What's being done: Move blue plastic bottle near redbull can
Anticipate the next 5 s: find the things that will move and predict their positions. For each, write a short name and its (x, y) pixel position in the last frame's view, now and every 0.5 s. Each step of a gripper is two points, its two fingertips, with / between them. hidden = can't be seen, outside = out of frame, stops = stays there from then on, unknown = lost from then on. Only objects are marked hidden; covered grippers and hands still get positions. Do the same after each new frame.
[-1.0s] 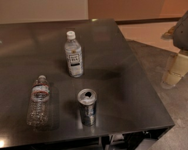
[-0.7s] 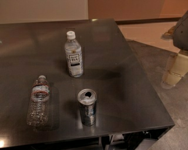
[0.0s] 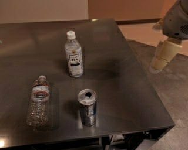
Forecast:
tea bottle with white cap and blue-white label: (74, 56) (74, 56) (74, 56) (74, 56) (74, 56) (74, 56) (74, 56) (74, 56) (76, 56) (82, 57) (90, 62)
robot gripper: (154, 71)/(154, 28) (136, 65)/(137, 25) (118, 59)/(120, 22) (101, 56)/(104, 20) (86, 57)/(91, 23) (79, 60)/(84, 28) (74, 62)/(78, 34) (71, 59)/(74, 43) (73, 57)/(76, 43) (81, 59)/(82, 42) (91, 64)/(89, 45)

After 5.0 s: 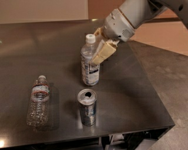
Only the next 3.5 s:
tea bottle with white cap and blue-white label: (90, 62) (95, 66) (98, 70) (98, 73) (97, 76) (97, 79) (96, 80) (94, 79)
robot gripper: (91, 64)/(89, 45) (100, 69)/(92, 49) (104, 72)/(93, 52) (104, 76)/(92, 56) (104, 80)/(90, 59) (103, 83)/(89, 63) (103, 84)/(89, 64) (101, 82)/(87, 63)

